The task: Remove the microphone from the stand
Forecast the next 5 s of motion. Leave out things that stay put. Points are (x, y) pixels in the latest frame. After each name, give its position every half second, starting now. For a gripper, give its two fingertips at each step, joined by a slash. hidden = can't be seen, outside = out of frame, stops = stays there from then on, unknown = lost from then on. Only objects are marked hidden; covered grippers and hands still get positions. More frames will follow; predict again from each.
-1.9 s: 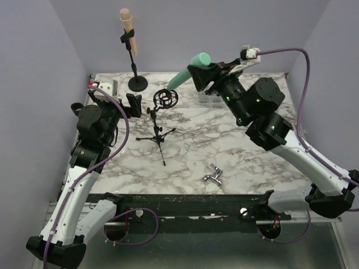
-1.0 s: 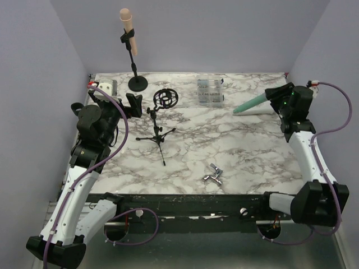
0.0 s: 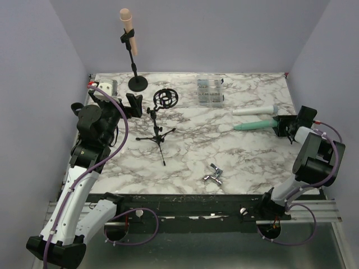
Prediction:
robot's left gripper: (118, 92)/(141, 95) (118, 92)/(142, 95) (118, 92)/(142, 95) (119, 92)/(142, 95) (121, 92)/(144, 96) (123, 93)/(146, 96) stops
robot's right gripper: (275, 119)/(275, 128) (273, 120)/(272, 129) (272, 116)/(271, 131) (274, 111)/(274, 129) (235, 108)/(244, 120) (176, 126)/(186, 129) (160, 128)/(167, 131) (158, 133)/(161, 138) (161, 126)/(162, 129) stops

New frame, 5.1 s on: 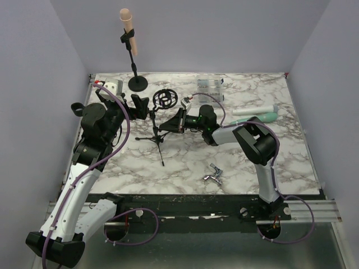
robot's right gripper: (160, 128)/(160, 129) (162, 133)/(162, 134) (159, 130)/(160, 133) (156, 131)/(157, 133) (155, 131)/(155, 132) (155, 131)/(155, 132) (151, 133)/(152, 132) (151, 132)/(152, 131) (151, 136)/(158, 133) (150, 136)/(158, 141) (155, 127)/(157, 134)

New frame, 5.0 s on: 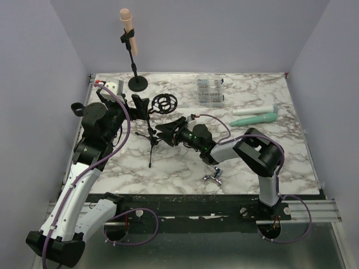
robot's right gripper: (156, 127)/(157, 135) (155, 127)/(155, 133) (154, 129)/(154, 133) (154, 131)/(155, 133) (155, 128)/(157, 127) (155, 128)/(162, 125) (157, 127)/(169, 126) (156, 130)/(158, 135) (155, 125)/(156, 131) (155, 126)/(155, 128) (157, 124)/(163, 128)

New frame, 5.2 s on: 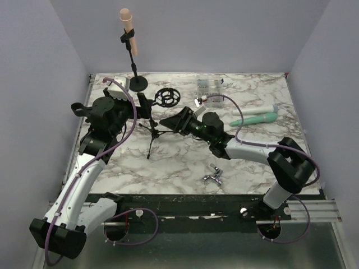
black tripod stand with shock mount: (158, 118) (157, 118) (155, 121) (154, 121) (154, 121) (149, 115) (122, 104) (111, 92) (110, 91) (111, 92) (112, 92)
robot's left gripper: (130, 96)/(152, 100) (137, 103)/(156, 103) (137, 106)/(156, 106) (146, 126)/(162, 125) (151, 125)/(162, 125) (153, 110)/(156, 110) (127, 101)/(131, 101) (112, 85)/(115, 84) (110, 89)/(114, 88) (108, 98)/(122, 93) (114, 82)/(130, 77)
robot's right gripper: (161, 121)/(167, 124) (171, 127)/(178, 130) (182, 127)/(193, 126) (195, 128)/(209, 124) (195, 133)/(209, 128) (196, 133)/(209, 128) (193, 135)/(207, 131) (192, 137)/(206, 133) (192, 136)/(206, 131) (193, 134)/(207, 130) (195, 134)/(209, 129)

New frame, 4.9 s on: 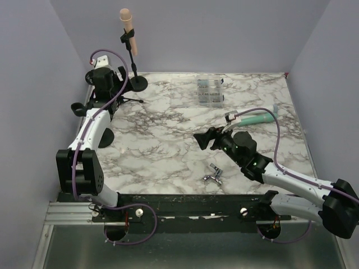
beige microphone: (129, 31) (129, 31) (129, 31) (128, 30) (134, 35) (141, 56) (146, 85) (154, 101) (189, 92) (185, 89) (176, 94)
black round-base microphone stand: (134, 64) (134, 64) (134, 64) (137, 64) (143, 69) (152, 89) (160, 116) (166, 131) (178, 128) (176, 123) (172, 125)
robot's left gripper: (112, 86)/(129, 80) (119, 59)/(134, 56) (122, 52)/(134, 50) (131, 52)/(135, 51) (138, 55)/(139, 55) (149, 79)/(150, 79) (156, 108)/(157, 108) (160, 123)/(161, 124) (161, 130)/(168, 131) (159, 129)/(169, 132) (152, 120)/(167, 125)
robot's right gripper: (195, 134)/(209, 129) (194, 136)/(208, 131) (193, 137)/(206, 133) (192, 137)/(206, 132) (194, 137)/(207, 132) (194, 136)/(208, 132) (196, 135)/(209, 132) (197, 136)/(210, 134) (196, 140)/(208, 138) stops

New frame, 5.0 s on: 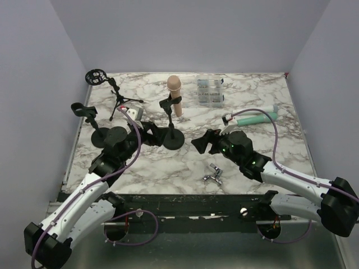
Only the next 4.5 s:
beige microphone: (176, 95) (178, 91) (178, 92) (179, 92) (179, 92) (179, 92) (179, 93) (180, 93) (206, 92) (216, 106)
black round-base microphone stand: (172, 125) (173, 123) (173, 124) (173, 124) (173, 124) (173, 124) (172, 125) (173, 125) (169, 122) (154, 119)
robot's left gripper: (154, 123)/(168, 127) (131, 115)/(148, 120) (122, 128)/(141, 132) (126, 132)/(145, 136) (129, 118)/(150, 126) (150, 101)/(167, 109) (162, 97)/(176, 106) (170, 98)/(173, 101) (163, 99)/(167, 102) (142, 98)/(147, 99)
robot's right gripper: (193, 140)/(206, 137) (186, 119)/(203, 113) (171, 94)/(191, 87) (168, 87)/(185, 82) (170, 87)/(180, 84) (169, 88)/(179, 84) (168, 89)/(178, 85) (171, 87)/(180, 84) (202, 77)/(213, 77) (213, 97)/(223, 97)

